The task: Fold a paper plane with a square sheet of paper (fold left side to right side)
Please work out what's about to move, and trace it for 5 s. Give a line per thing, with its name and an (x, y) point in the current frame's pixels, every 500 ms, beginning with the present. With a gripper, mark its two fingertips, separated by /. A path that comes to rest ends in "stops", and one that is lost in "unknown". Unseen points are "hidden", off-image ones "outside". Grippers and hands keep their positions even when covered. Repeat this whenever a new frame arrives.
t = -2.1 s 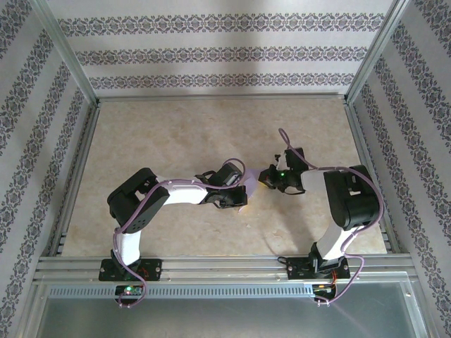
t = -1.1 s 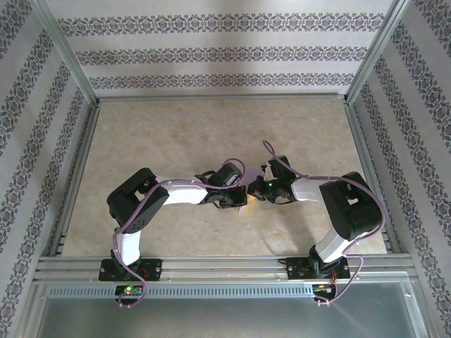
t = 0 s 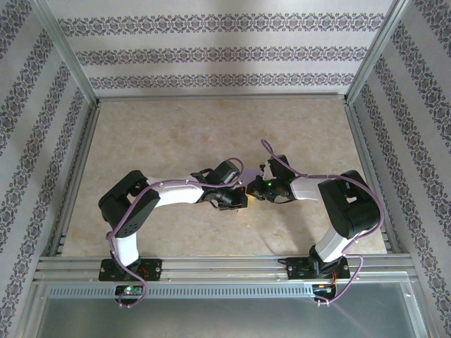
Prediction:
robot's left gripper: (246, 206)/(246, 206) (244, 207)/(244, 207) (243, 208)/(243, 208) (242, 209)/(242, 209) (242, 210)/(242, 210) (236, 214)/(236, 214) (228, 218)/(228, 218) (244, 205)/(244, 205) (244, 205)/(244, 205) (230, 220)/(231, 220) (214, 191)/(220, 191)
robot's right gripper: (246, 193)/(246, 193) (246, 193)/(246, 193) (246, 193)/(246, 193) (246, 193)/(246, 194) (246, 193)/(246, 194) (244, 196)/(245, 196) (244, 196)/(245, 196) (244, 195)/(245, 196) (244, 195)/(245, 196) (243, 195)/(244, 195) (243, 177)/(257, 180)

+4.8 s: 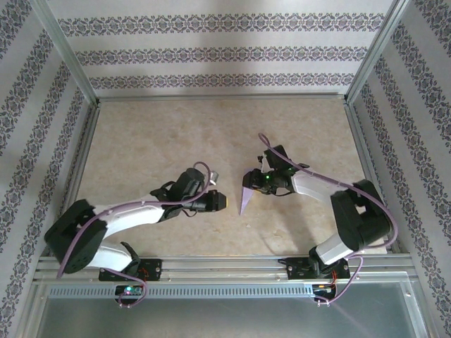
purple paper plane: (249, 189) (249, 189) (248, 189) (249, 188) (250, 179) (245, 168) (238, 170) (239, 172) (239, 173) (238, 175) (238, 177)
robot's left gripper: (225, 204)/(228, 203) (201, 191)/(208, 190) (195, 193)/(202, 191) (194, 193)/(201, 191) (190, 188)/(198, 186) (212, 175)/(217, 172) (222, 168)/(226, 166) (221, 166)/(226, 164) (223, 169)/(227, 166) (227, 171)/(228, 170) (227, 174)/(228, 173)
robot's right gripper: (244, 185)/(252, 188) (244, 179)/(264, 180) (243, 181)/(259, 181) (250, 184)/(258, 184) (256, 170)/(256, 170) (251, 163)/(252, 164) (247, 166)/(247, 167) (247, 169)/(247, 169) (247, 169)/(247, 170) (246, 170)/(247, 170) (245, 173)/(255, 175)

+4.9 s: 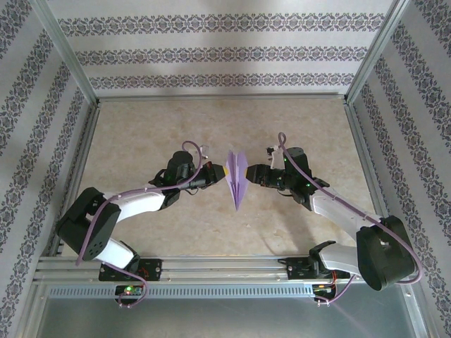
robot's right gripper: (245, 172)/(251, 174) (264, 165)/(282, 170) (278, 166)/(293, 176) (259, 179)/(272, 184) (241, 185)/(253, 187) (239, 190)/(250, 190) (243, 191)/(249, 191) (243, 191)/(247, 191) stops

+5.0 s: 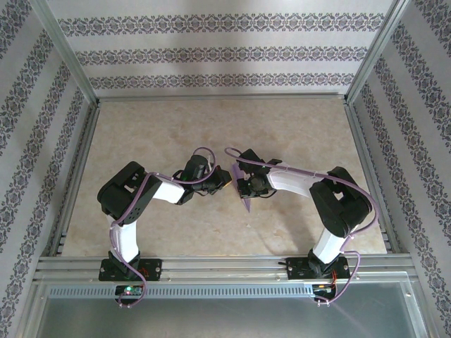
purple paper plane: (242, 184) (242, 184) (244, 167) (245, 150) (244, 144) (245, 146) (245, 146) (246, 147) stops
robot's left gripper: (233, 179)/(233, 178) (232, 179)/(233, 178) (218, 171)/(225, 167) (174, 169)/(189, 163) (163, 176)/(181, 170) (162, 176)/(180, 170) (161, 177)/(179, 171) (159, 177)/(177, 170) (160, 178)/(178, 171) (154, 177)/(176, 168) (143, 173)/(165, 162)
robot's right gripper: (243, 194)/(246, 193) (243, 194)/(245, 194) (244, 188)/(244, 188) (248, 157)/(248, 157) (246, 152)/(246, 152) (247, 154)/(249, 154) (245, 155)/(252, 155) (246, 156)/(255, 156) (245, 153)/(255, 153) (246, 144)/(262, 144) (263, 138)/(284, 140)

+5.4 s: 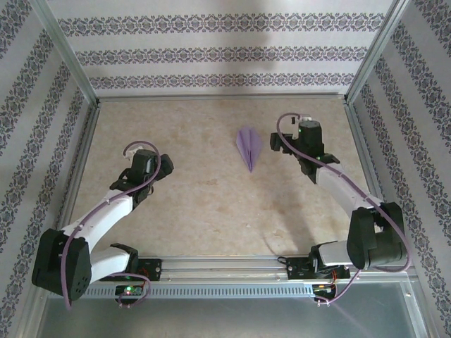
robot's left gripper: (142, 172)/(164, 161) (138, 168)/(161, 157) (134, 160)/(159, 151) (132, 159)/(158, 154) (132, 162)/(158, 157) (132, 161)/(158, 157) (131, 161)/(157, 156) (134, 159)/(160, 157) (133, 163)/(159, 163) (135, 160)/(159, 161) (131, 156)/(155, 155)
robot's right gripper: (276, 136)/(300, 137) (287, 139)/(312, 140) (295, 145)/(320, 148) (291, 140)/(315, 141) (281, 136)/(305, 134) (283, 134)/(307, 133) (290, 147)/(315, 146) (291, 153)/(314, 153) stops

